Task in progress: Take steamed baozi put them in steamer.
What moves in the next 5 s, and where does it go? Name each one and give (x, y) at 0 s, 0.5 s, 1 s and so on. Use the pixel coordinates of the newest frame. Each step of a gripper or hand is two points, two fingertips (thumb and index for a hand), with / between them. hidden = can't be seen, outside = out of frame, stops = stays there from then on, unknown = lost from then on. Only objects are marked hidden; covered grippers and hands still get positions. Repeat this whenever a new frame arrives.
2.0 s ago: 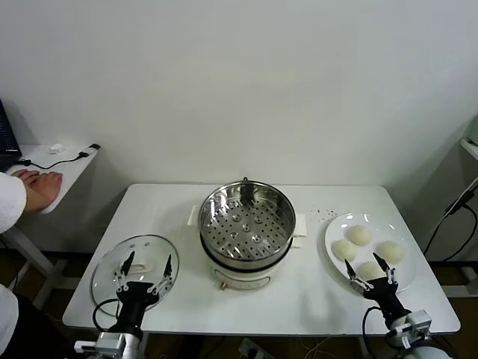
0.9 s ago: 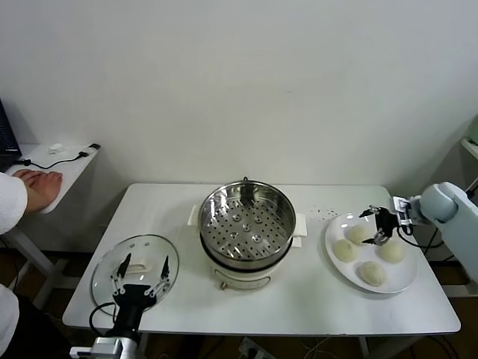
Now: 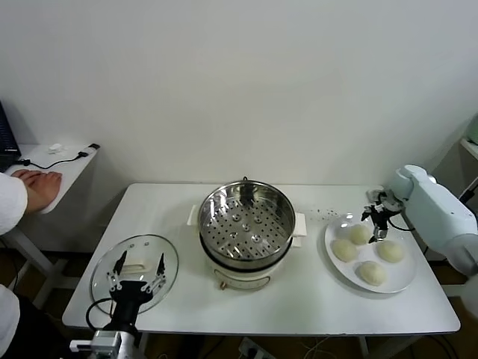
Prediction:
white baozi: (359, 235) (359, 235) (359, 234) (355, 212) (307, 170) (265, 184) (246, 196) (246, 203) stops
robot's left gripper: (124, 252)/(160, 254) (121, 251)/(157, 254) (122, 252)/(158, 254) (120, 253)/(157, 255) (125, 258)/(162, 260) (120, 267)/(157, 268) (119, 267)/(156, 268) (118, 270)/(156, 270) (120, 271)/(157, 272) (125, 270)/(162, 271) (124, 272)/(161, 273)
robot's right gripper: (363, 220)/(369, 242) (360, 226)/(365, 246) (358, 227)/(362, 241) (348, 194)/(355, 208) (284, 161)/(301, 172) (241, 184)/(260, 187) (238, 202)/(256, 204) (235, 204)/(261, 206) (250, 182)/(276, 191) (322, 177)/(335, 203) (353, 221)/(360, 246)

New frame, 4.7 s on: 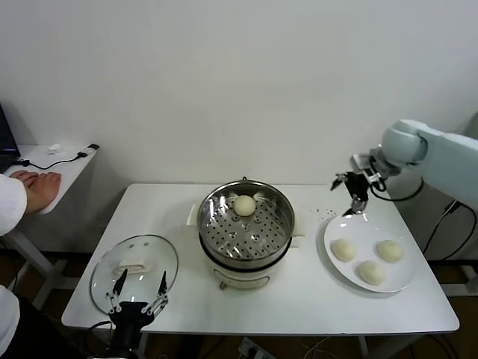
white baozi: (344, 250) (344, 250) (344, 250) (344, 249) (342, 226) (300, 201) (250, 184) (229, 212) (225, 221) (224, 225) (224, 226)
human hand on the right: (34, 182)/(43, 174) (34, 182)/(44, 173) (35, 180)/(44, 171) (34, 178)/(44, 168) (28, 171)/(39, 167) (26, 172)/(34, 167) (23, 175)/(30, 166) (16, 177)/(28, 167) (15, 178)/(29, 168) stops
robot's left gripper: (125, 270)/(162, 272) (124, 273)/(160, 275) (124, 275)/(160, 276) (124, 276)/(161, 277) (125, 276)/(161, 278) (132, 276)/(168, 278) (132, 276)/(168, 280) (131, 276)/(167, 279) (131, 277)/(167, 281) (132, 278)/(168, 282) (135, 274)/(171, 278)
robot's right gripper: (342, 200)/(350, 226) (354, 231)/(360, 255) (346, 238)/(350, 262) (345, 243)/(348, 259) (342, 215)/(345, 230) (297, 171)/(298, 187) (246, 184)/(247, 200) (229, 211)/(230, 227) (226, 215)/(229, 237) (241, 196)/(244, 220) (315, 194)/(324, 221)

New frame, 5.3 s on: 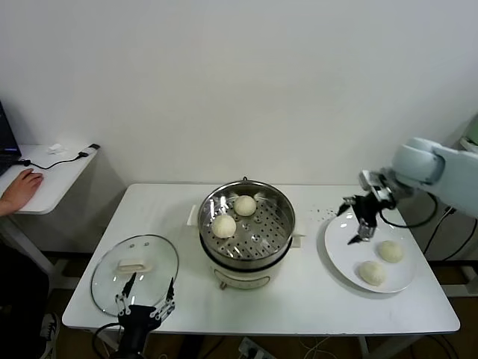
white baozi: (372, 273) (372, 273) (372, 272) (371, 270) (365, 257) (315, 222) (266, 200) (245, 242) (247, 249) stops
robot's left gripper: (134, 274)/(170, 278) (134, 276)/(170, 281) (135, 278)/(170, 282) (136, 281)/(171, 286) (135, 283)/(170, 287) (136, 282)/(171, 286) (135, 278)/(170, 283) (135, 280)/(171, 285) (136, 281)/(171, 286) stops
robot's right gripper: (347, 225)/(356, 253) (375, 253)/(384, 281) (374, 258)/(382, 285) (370, 261)/(376, 281) (362, 242)/(369, 260) (314, 181)/(330, 195) (252, 200)/(272, 204) (235, 241)/(256, 240) (235, 248)/(263, 247) (238, 218)/(267, 223) (301, 171)/(317, 195)

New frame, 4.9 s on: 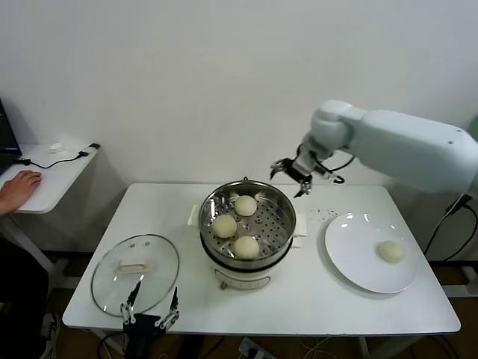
white baozi: (391, 251) (391, 251) (391, 251) (391, 251) (391, 251) (370, 219) (336, 196) (288, 201) (266, 215) (267, 224) (267, 225)
robot's left gripper: (139, 283)/(174, 287) (139, 282)/(173, 287) (139, 285)/(173, 290) (140, 287)/(174, 292) (139, 289)/(174, 294) (140, 289)/(175, 294) (152, 291)/(186, 298) (154, 286)/(188, 293) stops
robot's right gripper: (284, 174)/(304, 195) (358, 196)/(365, 222) (391, 228)/(398, 253) (392, 238)/(398, 263) (393, 244)/(397, 259) (385, 224)/(388, 238) (328, 170)/(330, 184) (277, 184)/(279, 198) (271, 209)/(273, 224) (270, 214)/(272, 233) (270, 206)/(271, 230)

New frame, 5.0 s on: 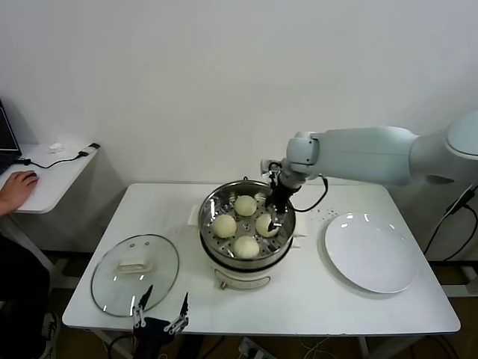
glass lid with white handle: (135, 274) (135, 274) (135, 274) (135, 274) (135, 274) (135, 274) (135, 274) (135, 272) (135, 271) (135, 271) (128, 265)
robot's left gripper: (151, 286)/(185, 293) (149, 285)/(183, 293) (144, 275)/(179, 282) (134, 267)/(169, 276) (120, 260)/(149, 276) (126, 255)/(140, 273) (124, 251)/(131, 269) (120, 244)/(127, 260) (124, 236)/(131, 253) (128, 240)/(132, 250) (126, 242)/(127, 244)
robot's right gripper: (270, 206)/(271, 230) (280, 184)/(278, 209) (292, 172)/(278, 196) (299, 177)/(276, 194) (373, 208)/(345, 214) (405, 226)/(374, 227) (409, 230)/(378, 231) (408, 231)/(376, 232) (407, 235)/(376, 236) (407, 239)/(376, 240) (411, 237)/(380, 238)

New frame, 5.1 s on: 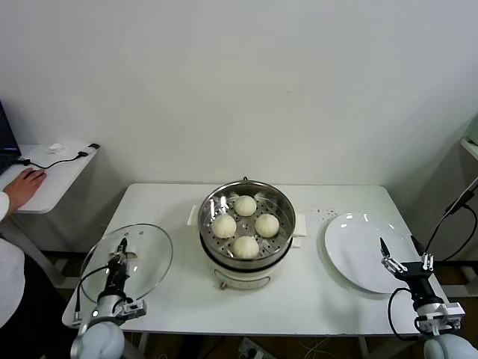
glass lid with white handle: (126, 264) (113, 245) (139, 222) (191, 213) (230, 213) (244, 218) stops
human hand on the right: (17, 177)/(32, 168) (18, 177)/(34, 169) (18, 177)/(33, 169) (17, 178)/(32, 170) (17, 178)/(31, 170) (16, 178)/(32, 170) (16, 178)/(32, 170) (15, 178)/(30, 170) (11, 179)/(24, 171) stops
robot's left gripper: (124, 240)/(125, 241) (109, 219)/(110, 221) (131, 192)/(132, 194) (185, 183)/(186, 185) (229, 183)/(229, 185) (240, 189)/(240, 191) (243, 191)/(243, 193) (243, 193)/(243, 195) (247, 189)/(248, 204) (225, 192)/(230, 214) (169, 195)/(188, 215)
robot's right gripper: (413, 236)/(381, 237) (412, 230)/(381, 232) (405, 223)/(375, 226) (402, 221)/(372, 224) (406, 221)/(376, 224) (408, 223)/(378, 225) (409, 224)/(380, 226) (412, 224)/(383, 226) (413, 224)/(383, 226) (411, 226)/(381, 228) (403, 227)/(373, 229)

